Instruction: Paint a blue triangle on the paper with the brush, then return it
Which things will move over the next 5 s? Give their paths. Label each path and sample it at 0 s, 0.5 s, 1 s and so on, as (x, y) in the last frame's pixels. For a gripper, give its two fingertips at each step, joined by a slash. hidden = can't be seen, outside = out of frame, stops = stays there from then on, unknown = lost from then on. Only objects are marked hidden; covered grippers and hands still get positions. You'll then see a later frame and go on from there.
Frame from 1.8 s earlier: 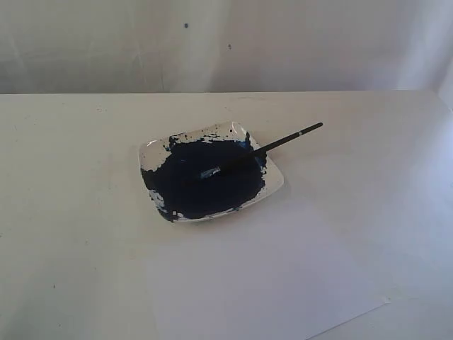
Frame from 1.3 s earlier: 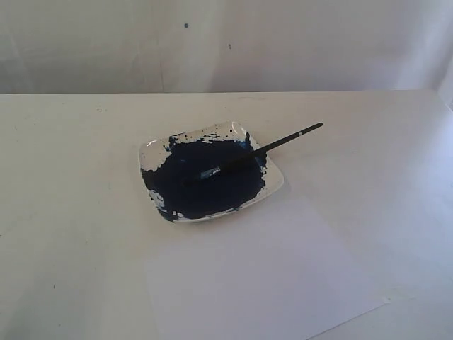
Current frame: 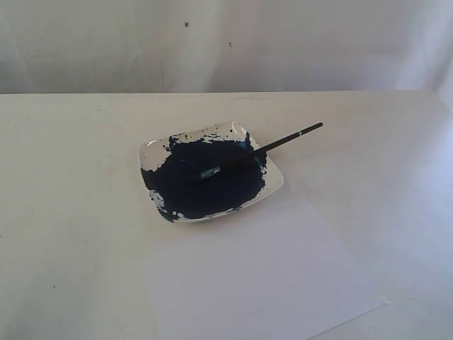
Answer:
robot's right gripper: outside outside (401, 151)/(401, 151) (327, 127)/(327, 127) (292, 118)/(301, 136) (285, 124)/(293, 142) (277, 126)/(285, 145) (275, 124)/(283, 143) (277, 126)/(283, 141) stops

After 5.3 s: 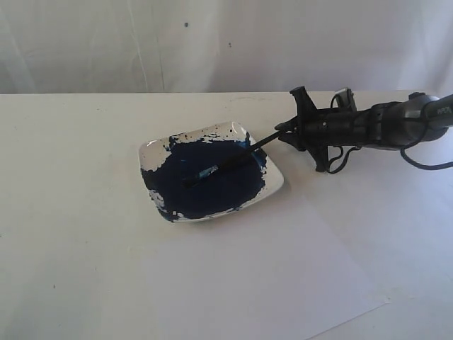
robot's right gripper: (275, 129)/(279, 138) (291, 133)/(293, 138) (285, 108)/(285, 108) (281, 116)/(284, 122) (280, 118)/(290, 138) (282, 120)/(290, 138) (278, 126)/(286, 143) (279, 125)/(286, 142) (279, 128)/(286, 143) (280, 129)/(285, 141) (281, 131)/(284, 138)

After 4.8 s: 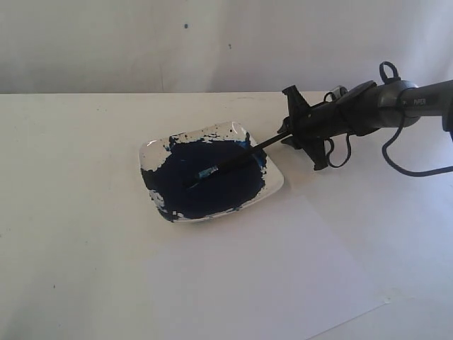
black paintbrush: (248, 152) (249, 150) (250, 140) (249, 126) (245, 94) (238, 77) (228, 77) (216, 82) (215, 84) (212, 83) (217, 77)
robot's right gripper: (281, 130)/(284, 139) (282, 132)/(283, 137) (280, 113)/(282, 118) (278, 75)/(281, 79) (265, 40)/(269, 43) (232, 13)/(237, 14) (210, 36)/(213, 35) (198, 35)/(201, 34) (199, 38)/(202, 36) (198, 37)/(201, 36) (199, 33)/(203, 30)

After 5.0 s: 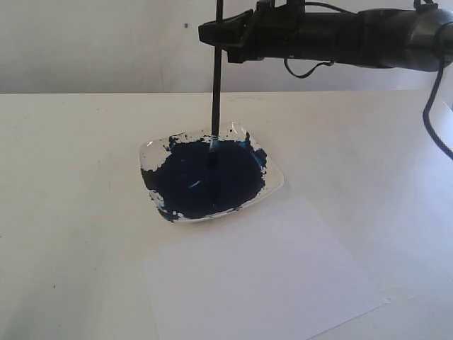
black paintbrush: (217, 77) (210, 67) (241, 39) (294, 74) (320, 111) (322, 111) (318, 119) (308, 138) (298, 156) (284, 163) (261, 154)
robot's left gripper: outside outside outside outside outside (80, 194)/(82, 195) (182, 262)/(184, 264) (178, 270)/(179, 271) (174, 270)/(175, 272) (172, 273)/(174, 275) (171, 278)/(172, 279)
robot's right gripper: (199, 33)/(203, 30) (193, 13)/(195, 11) outside outside (298, 49)/(304, 46) (299, 48)/(306, 45) (296, 63)/(302, 61) (285, 79)/(291, 77) (276, 104)/(281, 101) (258, 110)/(263, 107) (236, 104)/(240, 101)

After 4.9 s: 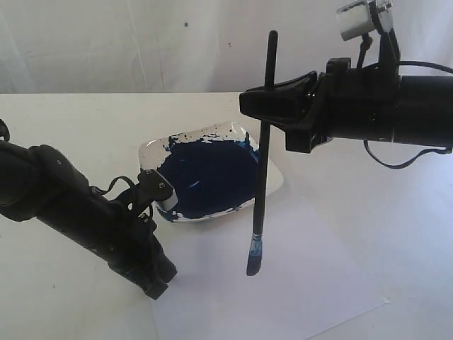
black paintbrush: (263, 154) (253, 157) (242, 162) (236, 164) (239, 165) (258, 144) (253, 141) (246, 154) (255, 158) (272, 149) (282, 134)
robot's right gripper: (239, 105)/(243, 102) (228, 111)/(231, 108) (214, 118)/(216, 114) (211, 120)/(213, 116) (214, 121)/(217, 117) (231, 106)/(235, 102) (232, 92)/(236, 88) (214, 119)/(217, 115) (228, 119)/(232, 115) (243, 112)/(248, 108) (256, 98)/(260, 94)

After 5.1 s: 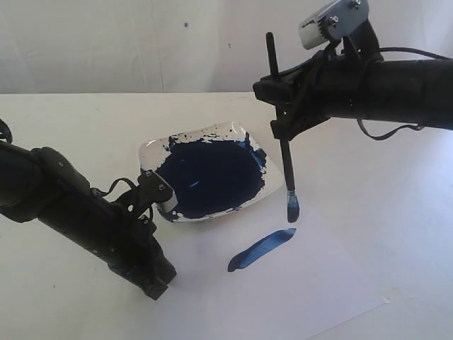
black paintbrush: (282, 128) (313, 113) (303, 113) (301, 95) (300, 77) (294, 79) (288, 87) (284, 102) (288, 142) (277, 151) (274, 157)
robot's right gripper: (256, 93)/(260, 89) (291, 67)/(298, 63) (288, 59)/(295, 59) (272, 33)/(279, 27) (266, 34)/(273, 27) (264, 34)/(271, 28) (307, 10)/(315, 7) (260, 60)/(268, 56) (278, 85)/(285, 83) (266, 103)/(272, 101) (263, 108)/(269, 106)

